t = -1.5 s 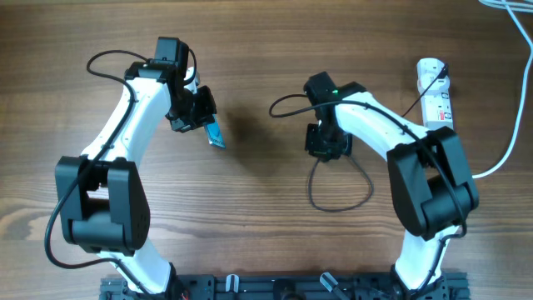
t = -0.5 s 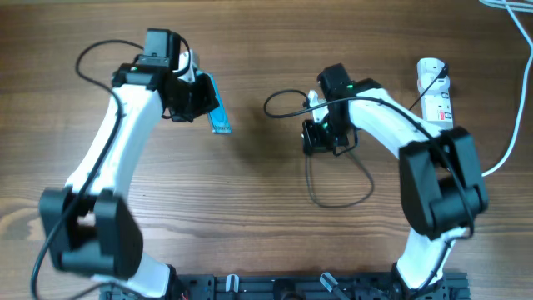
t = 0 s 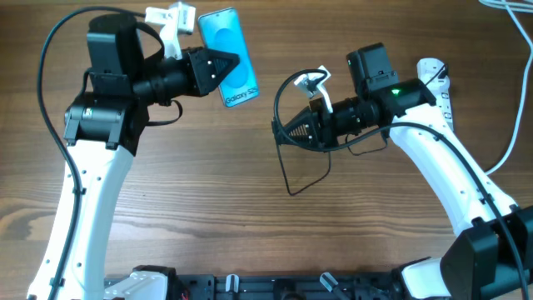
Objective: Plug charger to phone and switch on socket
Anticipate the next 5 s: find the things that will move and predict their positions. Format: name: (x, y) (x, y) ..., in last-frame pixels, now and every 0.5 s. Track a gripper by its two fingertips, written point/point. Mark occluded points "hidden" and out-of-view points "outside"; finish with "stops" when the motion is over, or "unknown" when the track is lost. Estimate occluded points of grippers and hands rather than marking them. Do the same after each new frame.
blue-screen smartphone: (228, 57) (230, 60) (231, 63) (230, 63) (228, 63) (225, 61) (221, 60) (218, 60) (215, 60) (218, 62) (220, 63)
black charger cable plug: (275, 127) (262, 124) (250, 121) (247, 119) (247, 116) (244, 113) stops
robot's left gripper: (235, 59)/(236, 59) (244, 63)/(244, 63) (239, 66)/(240, 66) (237, 66)/(237, 65) (235, 65)/(236, 65) (232, 64)/(233, 64) (229, 62)/(229, 62) (226, 63)/(226, 63) (223, 64)/(223, 64) (227, 65)/(227, 65) (229, 68)/(229, 68)
robot's right gripper: (276, 138)/(276, 138) (262, 132)/(262, 132) (250, 132)/(250, 132) (250, 131)/(250, 131) (249, 129)/(249, 129) (247, 126)/(247, 125) (246, 120)/(246, 120) stops

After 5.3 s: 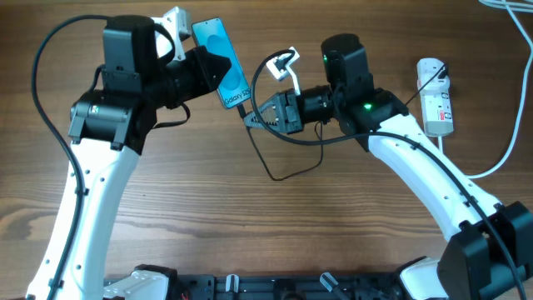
blue-screen smartphone: (222, 62) (236, 73) (247, 73) (241, 68) (235, 61) (233, 59) (235, 60) (247, 86) (245, 105) (249, 122) (260, 132)
black charger cable plug: (242, 110) (254, 119) (262, 122) (262, 115) (259, 107) (258, 104) (259, 106) (264, 133) (257, 146) (257, 156) (263, 166)
robot's left gripper: (230, 67)/(230, 67) (243, 72)/(243, 72) (252, 73)/(253, 73) (248, 70)/(249, 70) (243, 65)/(243, 64) (243, 61)/(243, 61) (245, 62)/(245, 62) (252, 82)/(252, 82) (251, 106)/(252, 106) (250, 121)/(250, 121) (261, 130)/(261, 129)
robot's right gripper: (244, 118)/(244, 118) (243, 121)/(252, 116) (250, 135)/(257, 129) (252, 133)/(253, 132) (248, 123)/(248, 123) (245, 120)/(246, 119) (244, 120)/(245, 120) (261, 117)/(268, 108) (288, 104)/(318, 101) (305, 97)/(342, 95) (306, 97)/(342, 95)

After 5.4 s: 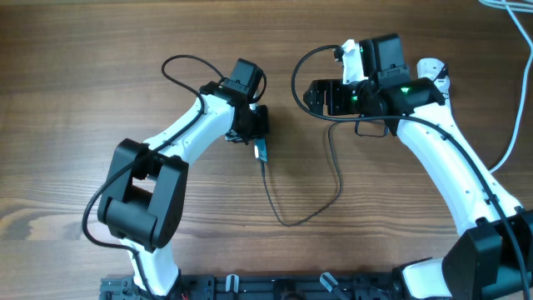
robot's left gripper: (260, 133)/(263, 133) (258, 135)/(264, 134) (256, 135)/(267, 133) (255, 135)/(268, 133) (254, 135)/(268, 133) (255, 138)/(268, 136) (255, 137)/(268, 135) (250, 136)/(277, 132) (226, 129)/(262, 122) (215, 127)/(251, 119) (215, 127)/(251, 118)
robot's right gripper: (305, 97)/(342, 95) (305, 97)/(342, 95) (305, 97)/(342, 95) (305, 97)/(342, 95) (305, 97)/(342, 95) (305, 97)/(342, 95) (305, 97)/(342, 95) (306, 97)/(342, 95) (316, 97)/(354, 96) (444, 27)/(487, 48) (484, 91)/(526, 117)

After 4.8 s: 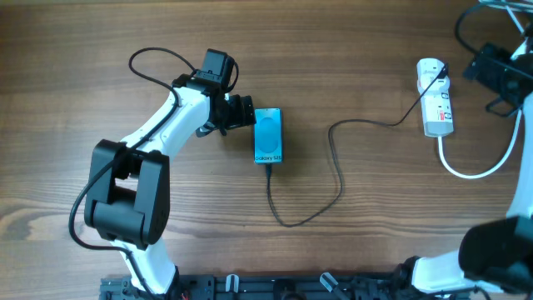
robot's right gripper: (476, 70)/(520, 95) (478, 86)/(514, 115) (469, 109)/(495, 140) (457, 114)/(480, 145) (448, 108)/(470, 138) (457, 94)/(488, 119) (453, 103)/(482, 127) (449, 96)/(477, 120) (447, 92)/(474, 116) (446, 93)/(473, 118) (445, 95)/(471, 120)

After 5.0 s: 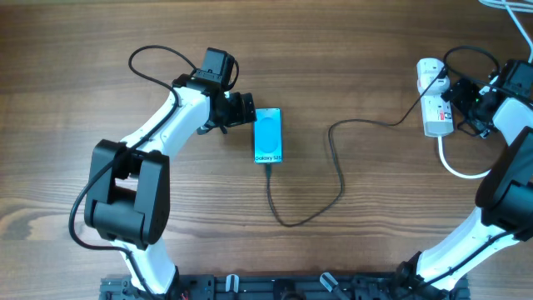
robot's right gripper: (445, 95)/(471, 120) (446, 94)/(472, 120) (446, 95)/(472, 120) (446, 96)/(471, 122) (446, 97)/(471, 124) (444, 98)/(469, 125) (449, 98)/(475, 126) (447, 100)/(471, 127) (423, 100)/(451, 124) (421, 100)/(452, 121) (421, 98)/(453, 115)

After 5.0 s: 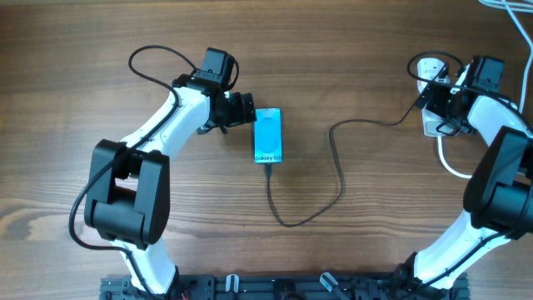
robot's right gripper: (421, 98)/(453, 115) (421, 98)/(453, 115) (421, 97)/(453, 115) (423, 97)/(455, 115) (475, 44)/(510, 68) (505, 23)/outside (446, 36)/(490, 56) (404, 97)/(450, 102) (373, 153)/(411, 155) (365, 168)/(402, 168) (364, 180)/(401, 180)

